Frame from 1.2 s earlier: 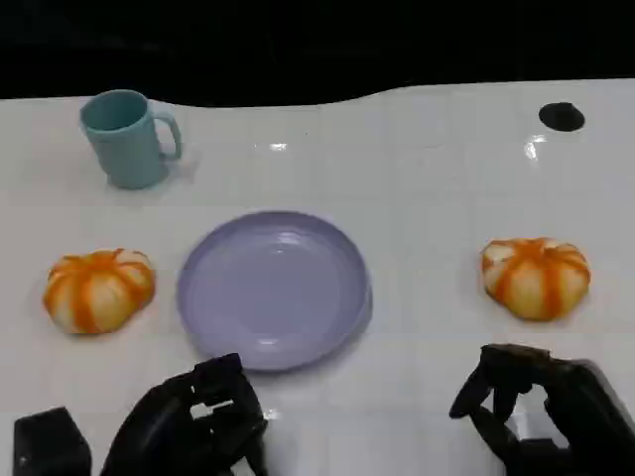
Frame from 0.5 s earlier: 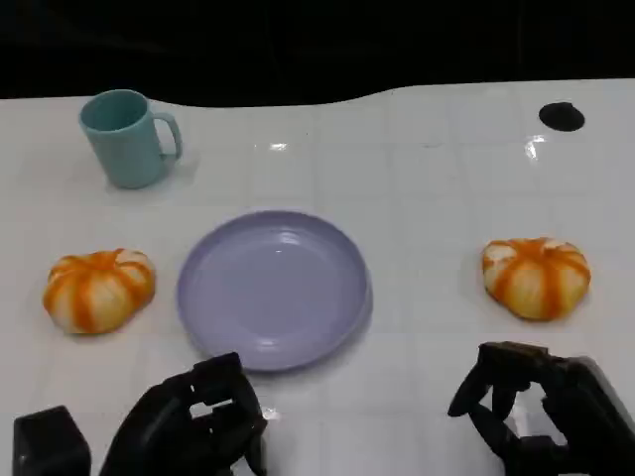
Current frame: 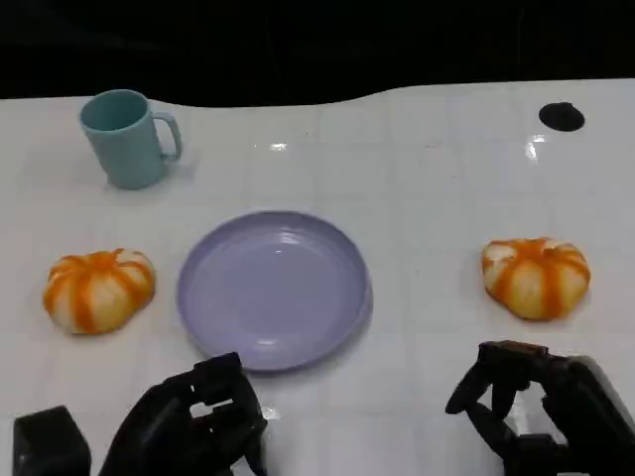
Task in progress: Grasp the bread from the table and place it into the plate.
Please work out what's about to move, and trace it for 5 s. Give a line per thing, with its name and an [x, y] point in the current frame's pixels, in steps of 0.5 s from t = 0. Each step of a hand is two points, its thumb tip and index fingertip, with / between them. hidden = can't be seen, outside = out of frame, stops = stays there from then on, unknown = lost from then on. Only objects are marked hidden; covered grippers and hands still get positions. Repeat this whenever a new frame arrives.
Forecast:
orange-striped bread bun: [536, 279] [536, 279] [536, 279] [536, 279] [536, 279] [537, 280] [536, 276] [537, 273] [496, 228] [375, 244] [309, 258]
right robot hand: [467, 405]/[447, 411] [465, 388]/[436, 353] [490, 363]/[457, 283] [519, 339]/[486, 244] [526, 322]/[491, 229] [529, 317]/[497, 235] [530, 313]/[502, 242] [517, 303]/[498, 259] [476, 272]/[465, 229] [365, 290]/[348, 246] [299, 302]/[284, 261]

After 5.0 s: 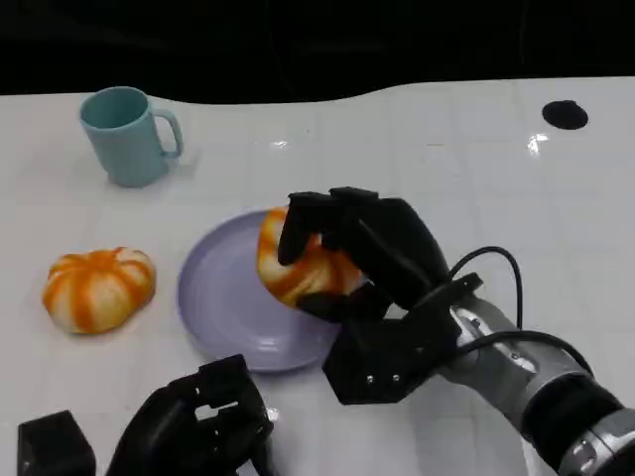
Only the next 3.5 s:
orange-striped bread bun: [309, 258] [298, 276] [269, 293] stops
right robot hand: [299, 302]/[284, 261] [292, 312]/[266, 255] [281, 307]/[247, 230] [299, 306]/[270, 221] [353, 324]/[329, 244] [410, 345]/[389, 272] [447, 366]/[423, 318] [465, 374]/[441, 360]

